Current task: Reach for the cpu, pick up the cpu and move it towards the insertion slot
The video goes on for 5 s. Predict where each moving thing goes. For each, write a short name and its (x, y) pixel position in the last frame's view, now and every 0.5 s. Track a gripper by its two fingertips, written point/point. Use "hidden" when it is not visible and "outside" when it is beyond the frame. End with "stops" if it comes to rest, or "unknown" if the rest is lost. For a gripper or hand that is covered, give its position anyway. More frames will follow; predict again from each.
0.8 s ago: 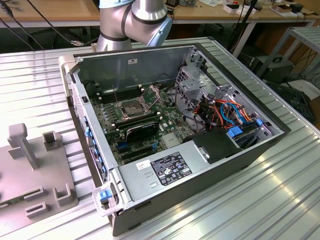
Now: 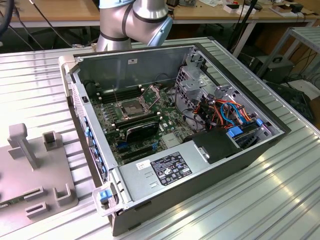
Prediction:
square silver CPU chip: hidden hidden (0, 109) (0, 107) (7, 105) (13, 104) (22, 102) (31, 101) (41, 99) (48, 98) (55, 97)
black two-finger gripper: outside outside (0, 119)/(9, 111) (0, 117)/(19, 109) (0, 115)/(27, 107) (0, 113)/(33, 106) (4, 112)/(42, 105) (12, 110)/(51, 103) (23, 108)/(60, 101) (31, 106)/(67, 100) (38, 105)/(73, 99)

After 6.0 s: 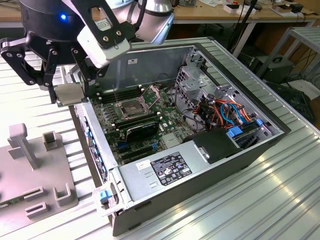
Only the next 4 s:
square silver CPU chip: (70, 94) (80, 92) (86, 91) (99, 86) (111, 83) (122, 81) (134, 80) (145, 78) (154, 76)
black two-finger gripper: (54, 102)/(86, 96) (65, 100)/(97, 94) (71, 98)/(102, 92) (85, 93)/(114, 88) (98, 90)/(125, 85) (110, 88)/(136, 83) (122, 86)/(146, 81) (133, 84)/(157, 79) (143, 82)/(166, 78)

